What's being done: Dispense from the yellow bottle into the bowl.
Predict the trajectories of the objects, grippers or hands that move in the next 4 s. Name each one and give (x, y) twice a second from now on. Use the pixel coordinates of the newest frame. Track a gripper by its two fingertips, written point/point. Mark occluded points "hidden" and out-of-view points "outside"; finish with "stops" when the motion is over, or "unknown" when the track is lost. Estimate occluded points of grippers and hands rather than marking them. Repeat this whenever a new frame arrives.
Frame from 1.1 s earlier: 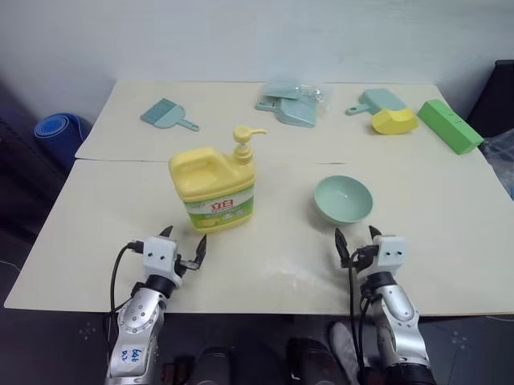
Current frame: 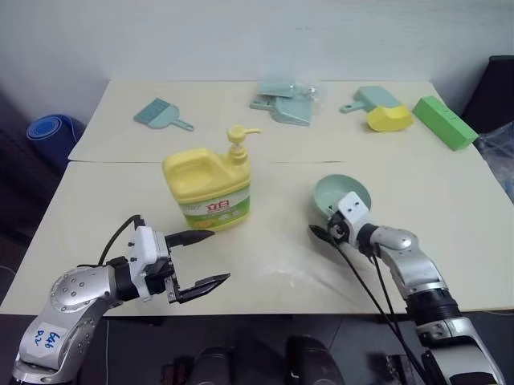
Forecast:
pale green bowl: (342, 198) (345, 194) (338, 185) (325, 161) (312, 138) (276, 137) (268, 136) (266, 136) (272, 140)
left gripper: (214, 233)/(230, 274) (212, 226)/(228, 265) (210, 198)/(226, 232) (210, 140)/(224, 164) (210, 83)/(222, 96) (245, 102)/(248, 108) (246, 110)/(248, 114) (245, 116)/(248, 119) (245, 115)/(247, 119)
right gripper: (308, 225)/(328, 208) (306, 218)/(327, 198) (302, 209)/(321, 189) (298, 187)/(313, 173) (295, 166)/(304, 157) (267, 167)/(275, 155) (261, 168)/(268, 155) (258, 168)/(265, 154) (263, 170)/(271, 157)

